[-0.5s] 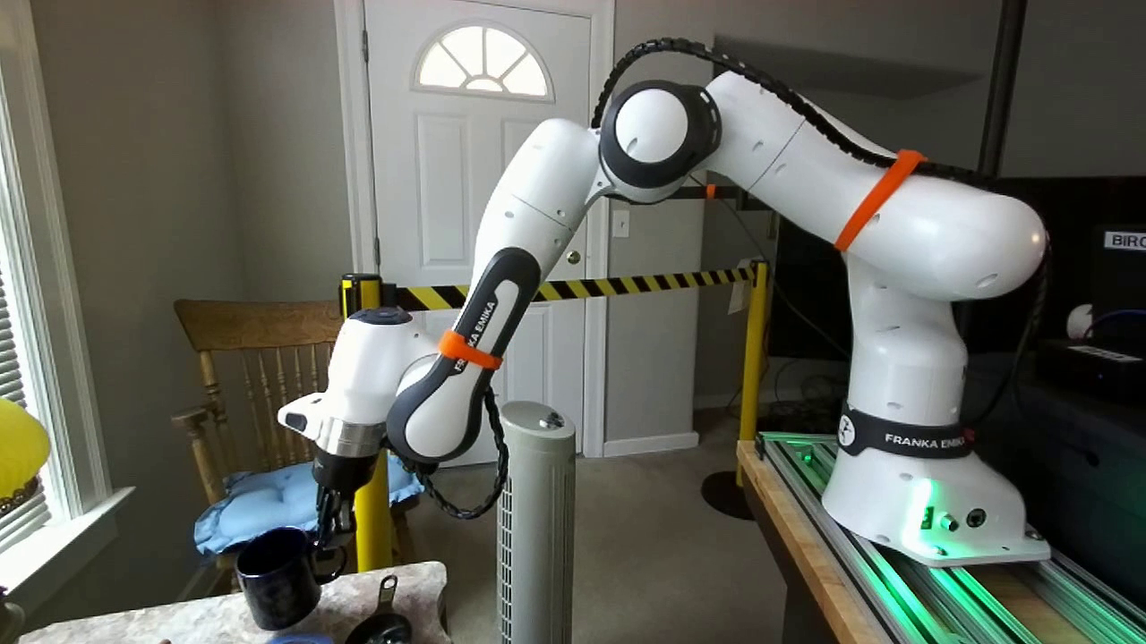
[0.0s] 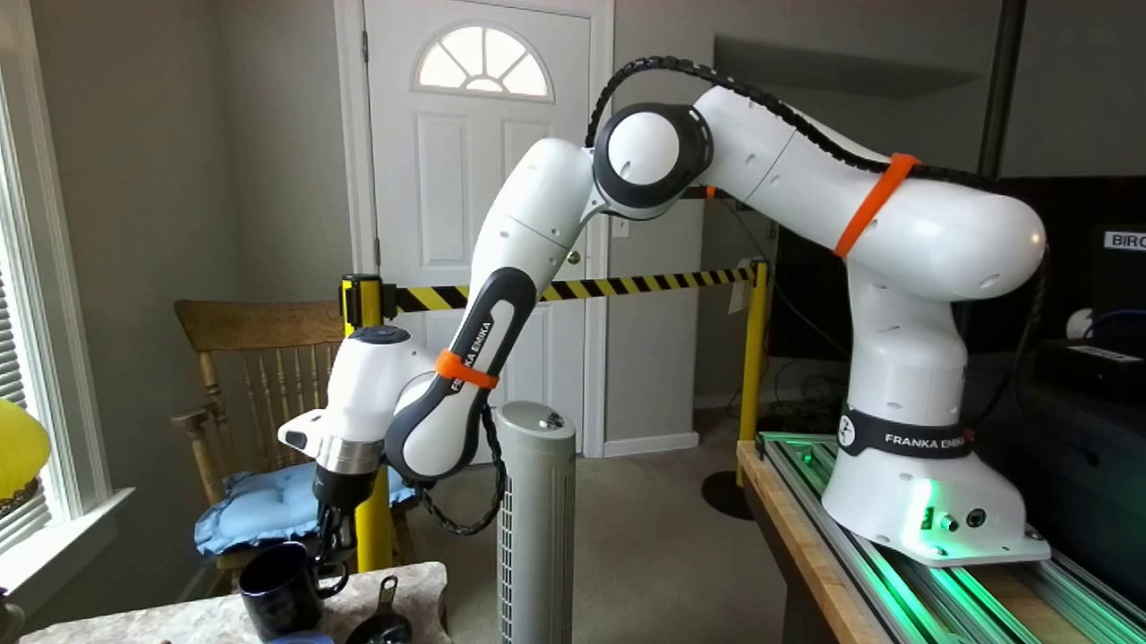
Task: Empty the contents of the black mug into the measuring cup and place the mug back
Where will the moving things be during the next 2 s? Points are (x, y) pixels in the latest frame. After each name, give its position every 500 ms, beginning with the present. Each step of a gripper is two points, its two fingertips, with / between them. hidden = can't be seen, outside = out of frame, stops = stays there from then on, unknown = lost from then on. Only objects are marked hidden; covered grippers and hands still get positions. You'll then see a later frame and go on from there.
gripper: (324, 560)/(327, 570) (325, 563)/(328, 573) (328, 551)/(338, 581) (340, 522)/(370, 552) (419, 431)/(454, 435)

